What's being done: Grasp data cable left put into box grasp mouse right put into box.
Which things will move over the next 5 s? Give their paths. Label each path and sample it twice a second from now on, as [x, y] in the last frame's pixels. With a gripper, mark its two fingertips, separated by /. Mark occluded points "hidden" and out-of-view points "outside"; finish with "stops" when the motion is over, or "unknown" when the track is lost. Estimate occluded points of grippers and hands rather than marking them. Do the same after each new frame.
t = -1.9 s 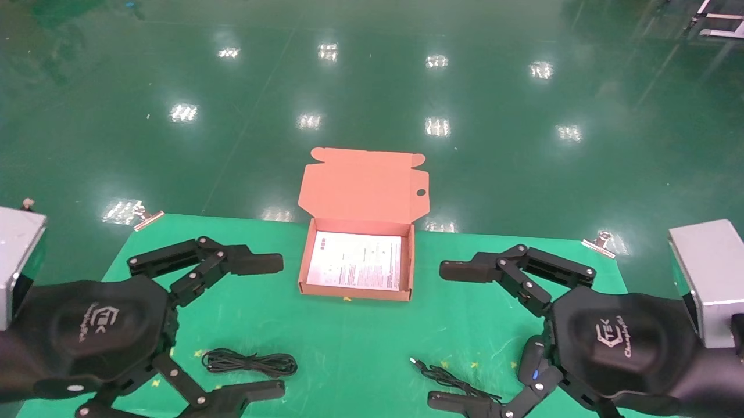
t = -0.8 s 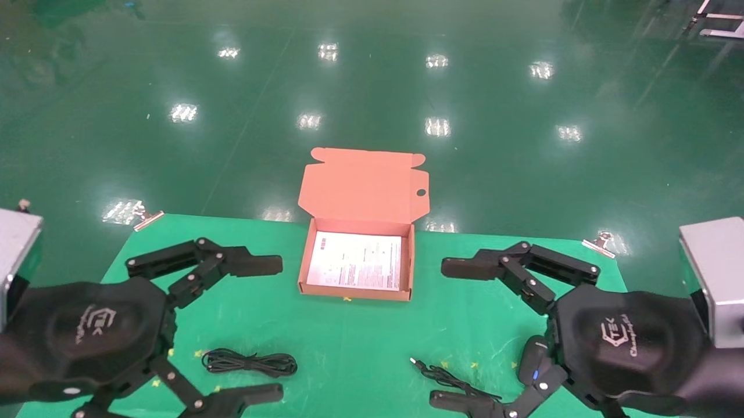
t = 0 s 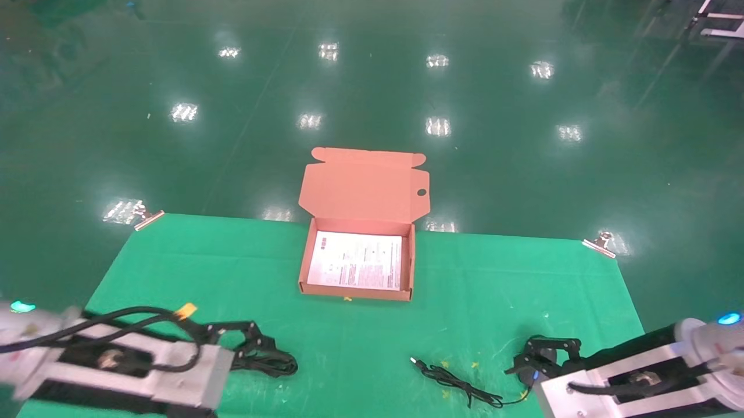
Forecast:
black coiled data cable: [249, 363] [249, 363] [249, 363] [249, 363] [249, 363] [249, 363] [250, 361] [252, 360] [245, 334] [237, 251] [271, 172]
black wired mouse: [536, 362] [536, 362] [536, 362] [536, 362] [536, 362] [536, 362] [536, 361] [537, 360] [536, 353] [525, 312] [391, 165]
robot's left gripper: outside/[282, 370] outside/[269, 364] [247, 411]/[261, 358] [253, 405]/[257, 356] [250, 395]/[252, 350] [244, 390]/[247, 346] [246, 386]/[248, 352] [249, 378]/[250, 361] [244, 354]/[244, 348] [235, 266]/[235, 261] [262, 182]/[262, 177]
robot's right gripper: outside/[504, 389] outside/[515, 393] outside/[508, 365] [492, 412]/[484, 361] [478, 417]/[472, 368] outside/[473, 376] [477, 417]/[472, 380] [473, 407]/[471, 390] [472, 382]/[472, 377] [471, 264]/[472, 259] [396, 123]/[397, 118]

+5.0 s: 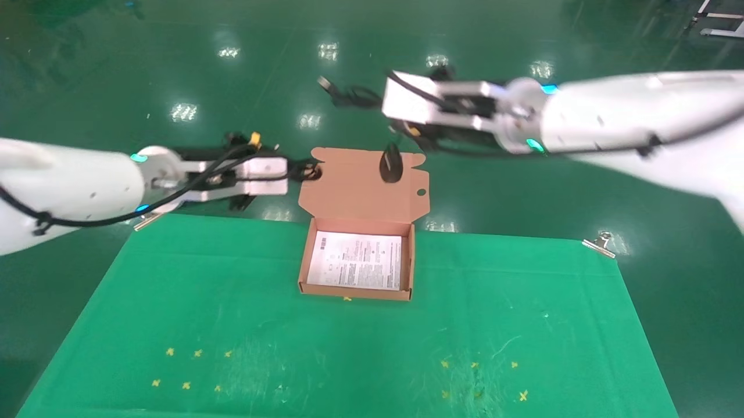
black coiled data cable: [271, 172] [256, 153] [208, 164] [191, 172] [189, 173] [189, 173] [189, 173] [229, 189] [293, 217] [338, 245] [354, 260]
black wired mouse: [391, 165] [377, 158] [374, 198] [366, 226] [340, 254] [343, 267] [345, 269] [344, 270] [346, 277] stops
robot's left gripper: [262, 182]/[262, 177] [255, 157]/[255, 151] [212, 173]/[211, 168] [177, 186]/[177, 181] [177, 186]/[177, 181] [177, 186]/[177, 181] [178, 186]/[178, 181] [224, 201]/[224, 195] [289, 224]/[290, 220] [333, 244]/[333, 239] [348, 255]/[348, 250]
robot's right gripper: [396, 123]/[397, 118] [369, 88]/[369, 82] [360, 129]/[360, 124] [347, 176]/[348, 171] [339, 211]/[340, 206] [357, 239]/[358, 234] [357, 247]/[358, 243] [359, 241]/[361, 234] [389, 232]/[396, 210] [440, 236]/[453, 199] [473, 247]/[488, 202]

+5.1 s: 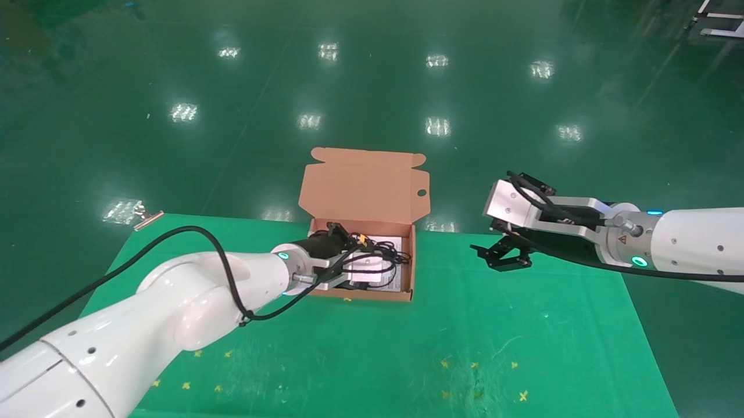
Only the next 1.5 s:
robot's left gripper: [348, 255]/[348, 251] [339, 239]/[340, 227] [278, 187]/[273, 159] [269, 228]/[257, 190]
robot's right gripper: [473, 248]/[489, 202] [475, 236]/[490, 190] [489, 211]/[500, 161] [472, 243]/[484, 194]

